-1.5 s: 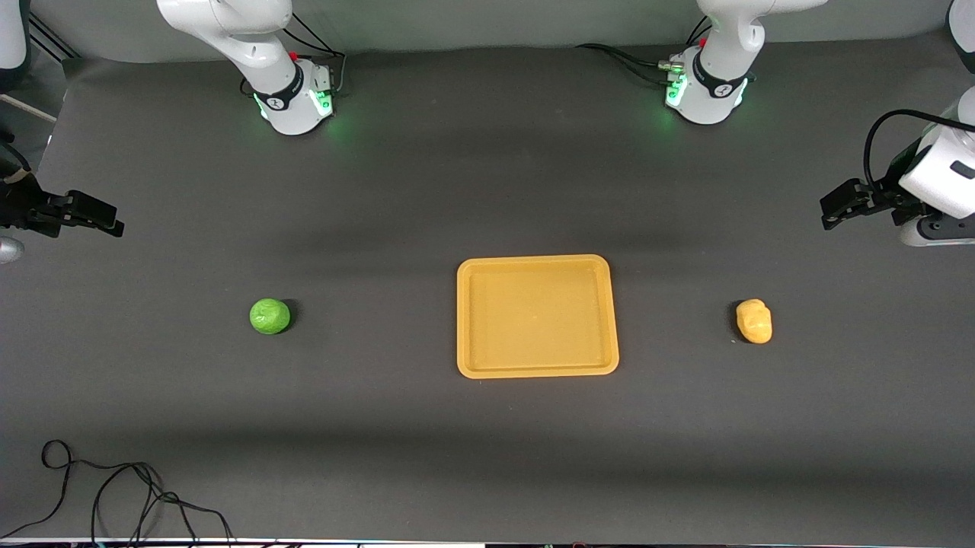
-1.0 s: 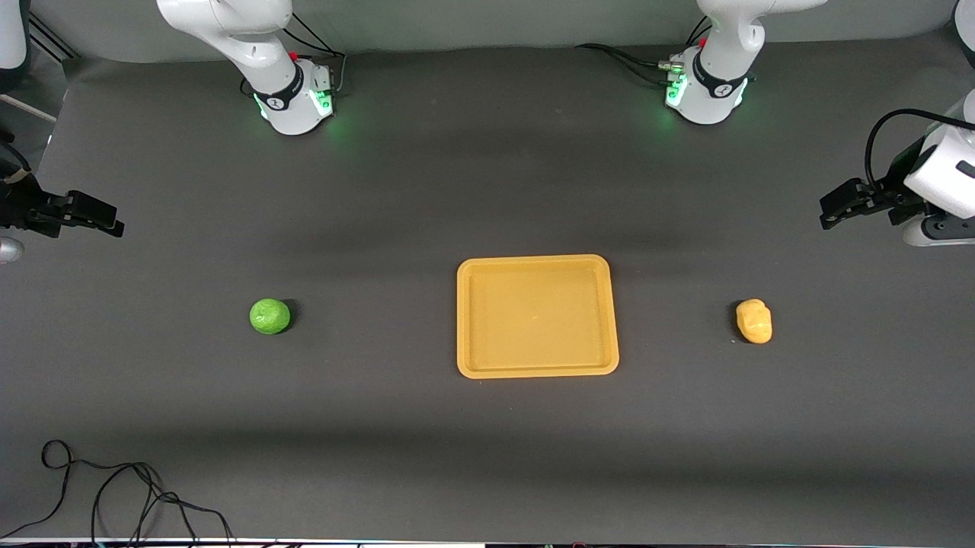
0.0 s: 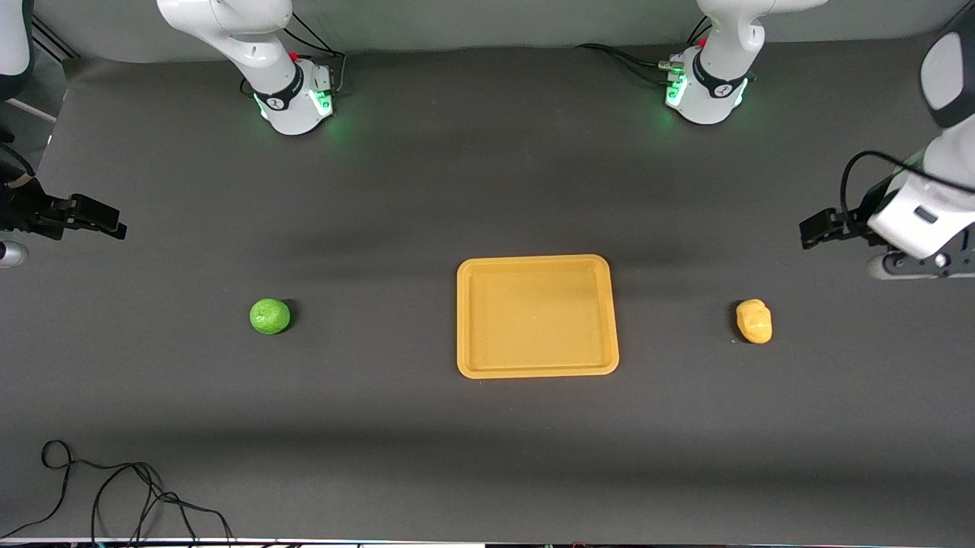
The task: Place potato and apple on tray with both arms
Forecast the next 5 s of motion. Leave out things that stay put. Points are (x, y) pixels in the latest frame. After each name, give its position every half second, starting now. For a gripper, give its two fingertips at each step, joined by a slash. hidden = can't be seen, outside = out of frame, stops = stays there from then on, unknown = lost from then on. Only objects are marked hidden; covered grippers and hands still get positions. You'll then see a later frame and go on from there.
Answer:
yellow potato: (754, 321) (754, 321) (754, 321) (754, 321) (754, 321) (754, 321) (754, 321) (755, 319) (735, 306) (628, 301) (588, 311)
robot's left gripper: (806, 244)/(867, 241) (787, 281)/(843, 278) (761, 332)/(808, 329) (748, 337)/(791, 333) (740, 330)/(781, 326) (735, 328)/(776, 323) (740, 327)/(769, 323) (744, 325)/(771, 322) (722, 309)/(754, 309) (612, 311)/(642, 306) (570, 317)/(596, 312)

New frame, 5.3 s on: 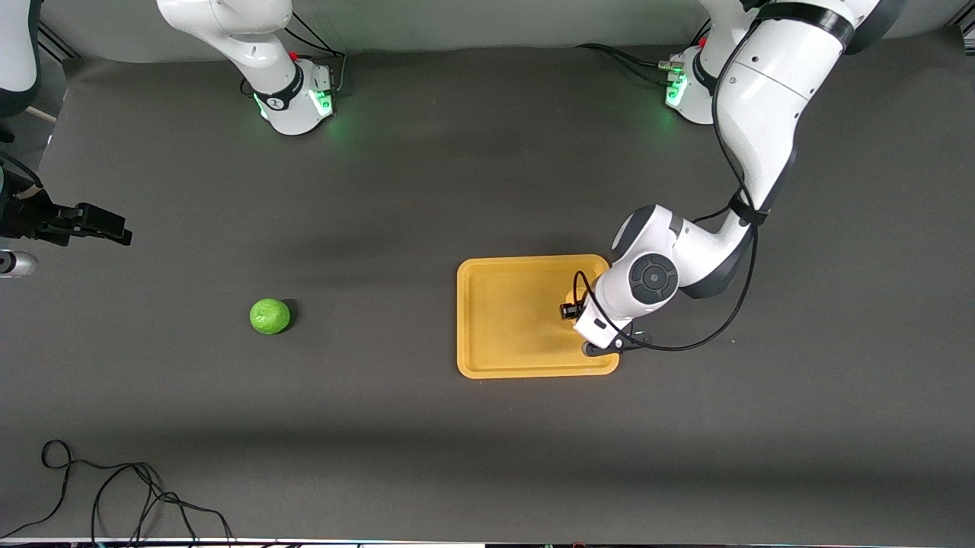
green apple: (270, 315) (270, 315) (270, 315) (270, 315) (270, 315) (270, 315) (270, 315) (261, 314) (222, 309) (257, 302) (386, 294)
robot's left gripper: (569, 314)/(594, 310) (568, 315)/(597, 309) (567, 317)/(606, 309) (593, 330)/(634, 320) (675, 319)/(724, 304) (777, 288)/(834, 277) (851, 265)/(910, 250) (842, 243)/(901, 228) (837, 228)/(896, 213) (843, 217)/(907, 208) (846, 220)/(910, 213)
robot's right gripper: (70, 240)/(127, 239) (75, 244)/(132, 243) (109, 255)/(166, 249) (160, 283)/(210, 278) (222, 316)/(266, 312) (243, 327)/(282, 324) (247, 323)/(285, 321) (252, 321)/(281, 319) (195, 315)/(230, 313) (235, 313)/(276, 309) (422, 286)/(461, 286)

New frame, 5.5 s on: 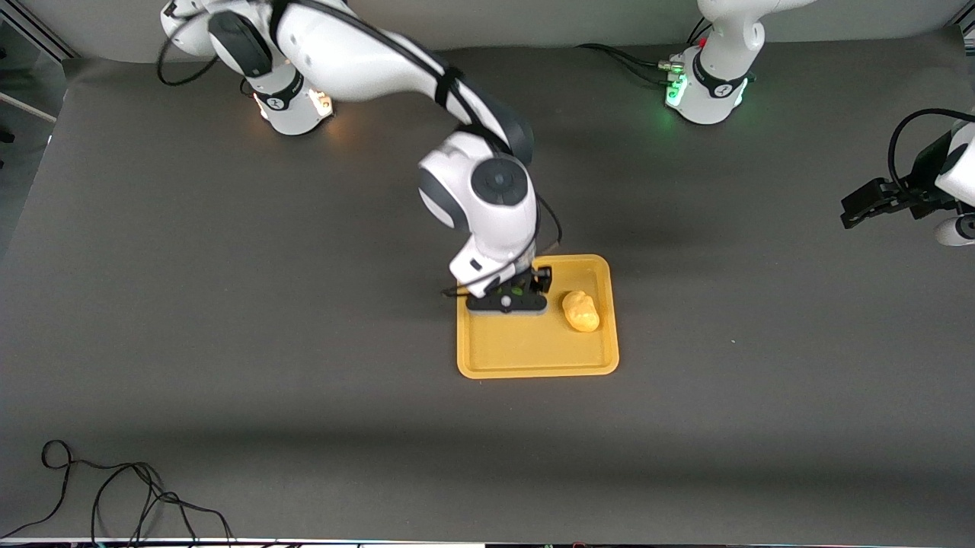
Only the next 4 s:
green apple: (518, 286) (518, 307) (518, 315) stops
robot's right gripper: (494, 298)/(528, 298) (499, 316)/(530, 316) (501, 318)/(533, 317) (492, 318)/(536, 318) (402, 296)/(458, 298) (213, 282)/(275, 279) (90, 256)/(150, 257) (66, 257)/(125, 258) (75, 247)/(132, 246)

